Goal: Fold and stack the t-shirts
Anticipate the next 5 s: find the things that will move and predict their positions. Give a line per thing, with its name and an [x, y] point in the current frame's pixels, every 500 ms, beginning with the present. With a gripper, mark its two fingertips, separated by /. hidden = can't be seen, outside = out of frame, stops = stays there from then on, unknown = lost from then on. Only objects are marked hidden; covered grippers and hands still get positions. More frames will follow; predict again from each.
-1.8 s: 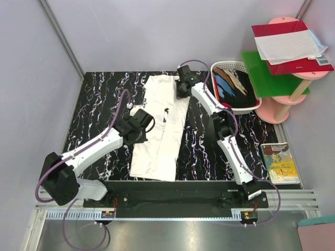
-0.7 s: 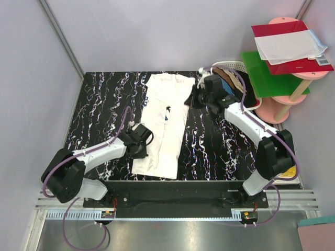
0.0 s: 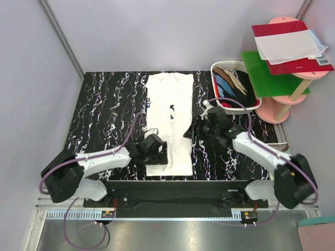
white t-shirt: [170, 124] [170, 124] [169, 124] [168, 122] [167, 120] [167, 113] [168, 108] stops
robot's left gripper: [151, 161]/[167, 161] [138, 170]/[153, 168] [148, 168]/[161, 164] [150, 171]/[150, 171] [149, 158]/[149, 158] [145, 138]/[146, 138] [148, 122]/[150, 121] [139, 123]/[155, 120] [133, 120]/[149, 117] [133, 129]/[150, 125] [142, 120]/[157, 117]
robot's right gripper: [184, 136]/[191, 136] [191, 156]/[200, 160] [188, 162]/[196, 168] [186, 170]/[186, 170] [179, 151]/[179, 151] [176, 137]/[176, 137] [178, 125]/[178, 125] [177, 116]/[183, 118] [175, 111]/[183, 111] [171, 118]/[178, 118] [176, 112]/[185, 112]

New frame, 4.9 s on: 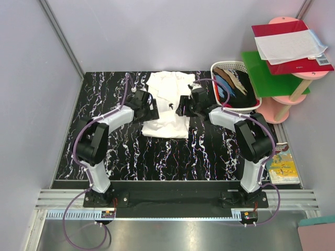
white t-shirt: [168, 106] [168, 106] [168, 106] [168, 106] [168, 105] [169, 104] [169, 104] [169, 104] [171, 107] [168, 115] [161, 118]
robot's left gripper: [141, 121]/[157, 118] [151, 112]/[151, 112] [142, 113]/[155, 111] [148, 115]/[148, 115] [148, 110]/[148, 110] [149, 103]/[154, 102] [136, 114]/[152, 110] [139, 131]/[153, 126] [151, 127]/[151, 127] [153, 139]/[153, 139] [153, 144]/[153, 144]
robot's right gripper: [176, 112]/[185, 112] [176, 113]/[184, 113] [179, 113]/[179, 113] [180, 113]/[180, 113] [185, 115]/[185, 115] [187, 107]/[187, 107] [186, 109]/[200, 110] [184, 125]/[197, 129] [178, 130]/[178, 130] [181, 141]/[181, 141] [181, 141]/[181, 141]

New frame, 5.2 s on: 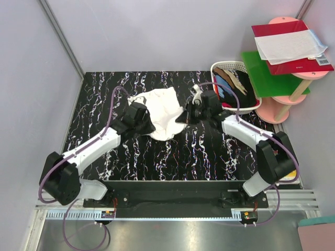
white t-shirt: [161, 111] [158, 106] [155, 102] [155, 102] [155, 103] [154, 103] [154, 103] [154, 103] [154, 103] [154, 102] [154, 98]
robot's left gripper: [154, 128]/[154, 128] [145, 115]/[145, 115] [132, 111]/[144, 104] [131, 109]/[146, 102] [158, 116]/[158, 116] [153, 98]/[153, 98] [151, 89]/[151, 89] [131, 104]/[144, 98] [129, 111]/[140, 106] [136, 103]/[136, 103] [135, 92]/[135, 92]
robot's right gripper: [177, 121]/[177, 121] [171, 103]/[171, 103] [162, 88]/[169, 89] [171, 93]/[182, 93] [181, 93]/[181, 93] [180, 95]/[180, 95] [179, 99]/[179, 99] [161, 96]/[167, 95] [160, 94]/[168, 94] [163, 92]/[163, 92] [170, 93]/[170, 93]

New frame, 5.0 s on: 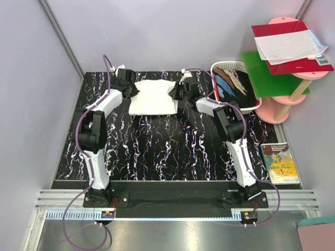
white t-shirt: [154, 98] [153, 97] [153, 97] [155, 101] [162, 99] [168, 97] [171, 95] [171, 95] [173, 95] [174, 96] [176, 98]
robot's left gripper: [135, 93]/[135, 93] [136, 95]/[136, 95] [138, 97]/[138, 97] [139, 98]/[139, 98] [138, 97]/[146, 93] [132, 100]/[145, 93] [136, 102]/[149, 96] [154, 99]/[154, 99] [151, 103]/[151, 103] [160, 97]/[160, 97] [172, 102]/[172, 102]
robot's right gripper: [170, 94]/[170, 94] [165, 89]/[174, 89] [162, 87]/[164, 87] [169, 95]/[169, 95] [173, 87]/[173, 87] [183, 84]/[183, 84] [183, 85]/[196, 89] [176, 77]/[176, 77] [191, 88]/[191, 88] [200, 95]/[200, 95] [198, 95]/[198, 95]

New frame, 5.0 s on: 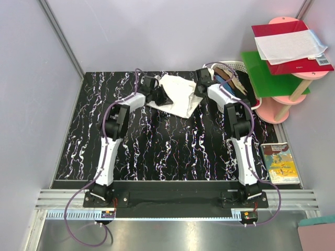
white t-shirt: [175, 97] [185, 126] [191, 139] [192, 141] [192, 141] [187, 139] [176, 134] stops
robot's left gripper: [172, 102]/[172, 102] [176, 134]/[176, 134] [186, 154]/[201, 155] [179, 134]/[179, 134] [120, 112]/[137, 107] [125, 115]/[142, 111] [124, 116]/[142, 111] [134, 130]/[149, 126] [149, 130]/[151, 130] [152, 130]/[152, 130] [152, 131]/[152, 131]
robot's right gripper: [198, 95]/[198, 95] [197, 92]/[201, 93] [191, 114]/[205, 116] [211, 115]/[211, 115] [210, 136]/[210, 136] [206, 138]/[206, 138] [190, 125]/[190, 125] [192, 114]/[205, 117] [188, 125]/[199, 127] [189, 122]/[191, 123] [186, 119]/[196, 121]

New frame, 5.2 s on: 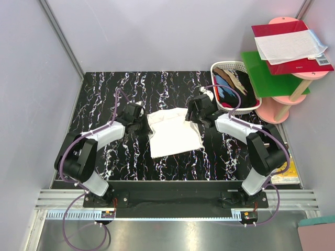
white t-shirt: [174, 132] [174, 132] [173, 131] [173, 131] [174, 132] [176, 131] [179, 126] [181, 119] [187, 117] [197, 121] [205, 123]
robot's left gripper: [152, 132]/[152, 132] [153, 133]/[153, 133] [153, 133]/[153, 133] [153, 133]/[153, 133] [152, 133]/[152, 133] [151, 128]/[151, 128] [155, 118]/[155, 118] [163, 106]/[163, 106] [177, 103]/[177, 103] [185, 102]/[185, 102] [180, 110]/[193, 109]
robot's right gripper: [186, 117]/[197, 119] [186, 121]/[190, 122] [183, 118]/[191, 119] [181, 115]/[190, 116] [182, 115]/[182, 115] [191, 113]/[191, 113] [195, 107]/[195, 107] [201, 105]/[201, 105] [211, 110]/[211, 110] [225, 118]/[225, 118] [233, 125]/[233, 125]

